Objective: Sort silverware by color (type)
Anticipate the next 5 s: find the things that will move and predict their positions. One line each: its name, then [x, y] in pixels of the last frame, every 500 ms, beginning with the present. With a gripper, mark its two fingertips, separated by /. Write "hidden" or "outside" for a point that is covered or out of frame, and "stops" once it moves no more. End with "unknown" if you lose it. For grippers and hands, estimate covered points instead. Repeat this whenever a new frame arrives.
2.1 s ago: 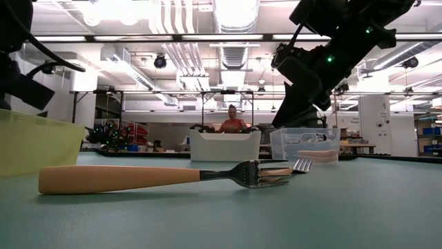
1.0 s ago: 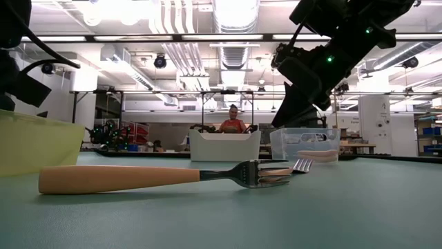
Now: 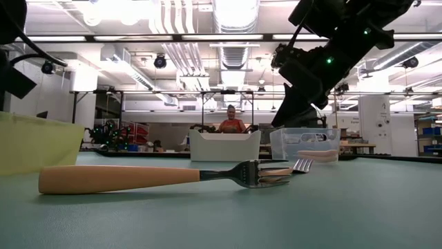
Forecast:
fork with tan handle: [162, 178] [162, 178] [162, 178] [162, 178] [162, 178] [162, 178] [162, 178] [162, 178] [170, 178] [175, 178] [175, 178]
fork with tan handle: [285, 170] [285, 170] [285, 170] [285, 170] [285, 170] [285, 170] [285, 170] [286, 170] [306, 171] [322, 156] [316, 119]
robot's left gripper: outside outside outside [160, 7]/[159, 7] [148, 42]/[146, 43] [145, 41]/[144, 42] stops
robot's right gripper: [273, 126]/[274, 126] [276, 117]/[276, 118] [311, 74]/[312, 76] [308, 90]/[310, 92] [296, 141]/[299, 142] [293, 150]/[315, 152] [277, 157]/[308, 160] [284, 179]/[313, 178] [293, 178]/[300, 177] [291, 172]/[292, 172] [294, 112]/[295, 112]

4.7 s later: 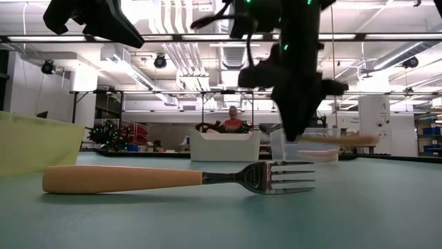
fork with tan handle: [326, 140] [308, 101] [306, 105] [306, 116] [306, 131] [308, 145] [309, 149] stops
robot's left gripper: [143, 43]/[142, 44] [144, 42]/[143, 43] [146, 36]/[146, 38] [164, 34]/[164, 36] [165, 50]/[166, 51] [165, 52]/[165, 53] [165, 53]/[166, 55] [173, 59]/[173, 59] [175, 48]/[176, 47] [182, 30]/[183, 27] [186, 32]/[186, 28]
robot's right gripper: [293, 145]/[294, 145] [289, 100]/[290, 100] [298, 112]/[299, 112] [294, 116]/[295, 116] [295, 132]/[296, 132] [294, 136]/[296, 136] [289, 129]/[295, 129] [272, 86]/[276, 88] [276, 61]/[278, 65] [290, 49]/[289, 55] [316, 43]/[313, 50]

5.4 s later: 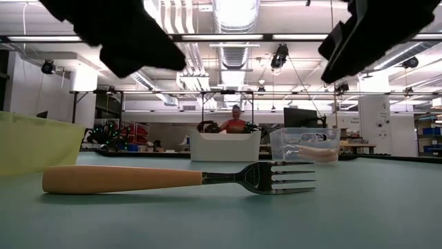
fork with tan handle: [175, 178] [175, 178] [175, 178] [175, 178] [177, 178] [181, 176] [168, 43] hidden hidden hidden hidden
robot's left gripper: [181, 61]/[180, 56] [207, 128]/[204, 113] [197, 153]/[191, 144] [186, 168]/[176, 168] [192, 191]/[187, 192] [184, 185]/[183, 185] [214, 44]/[213, 43] outside outside outside outside
robot's right gripper: [332, 74]/[325, 79] [327, 123]/[320, 126] [322, 120]/[316, 123] [318, 119]/[313, 122] [314, 118]/[309, 120] [315, 117]/[310, 119] [329, 38]/[322, 43] outside outside outside outside

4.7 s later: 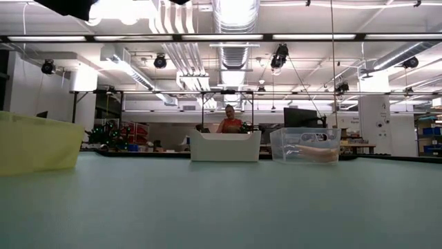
fork with tan handle: hidden hidden hidden hidden hidden [198, 14] [258, 52] [294, 90] [307, 115] [309, 127] [311, 148]
robot's left gripper: outside outside outside outside outside outside [169, 6]/[165, 3] [163, 12]/[163, 13] stops
robot's right gripper: outside outside outside outside outside outside [239, 39]/[240, 40] [288, 92]/[289, 92] [295, 122]/[296, 122] [297, 129]/[298, 130] [292, 130]/[295, 130]

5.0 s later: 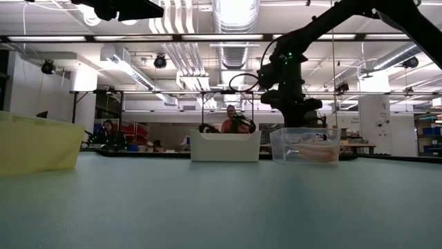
robot's left gripper: [163, 12]/[162, 14] [163, 12]/[163, 14] [162, 15]/[162, 17] [148, 40]/[146, 39] [130, 37]/[127, 31] [116, 41]/[113, 34] [112, 45]/[109, 37] [115, 61]/[113, 55] [117, 70]/[116, 64] stops
robot's right gripper: [292, 130]/[295, 130] [276, 110]/[279, 112] [251, 72]/[252, 74] [285, 83]/[285, 84] [310, 75]/[309, 76] [323, 81]/[322, 82] [333, 80]/[332, 81] [344, 70]/[342, 71] [344, 82]/[342, 83] [343, 85]/[342, 86] [343, 86]/[342, 86]

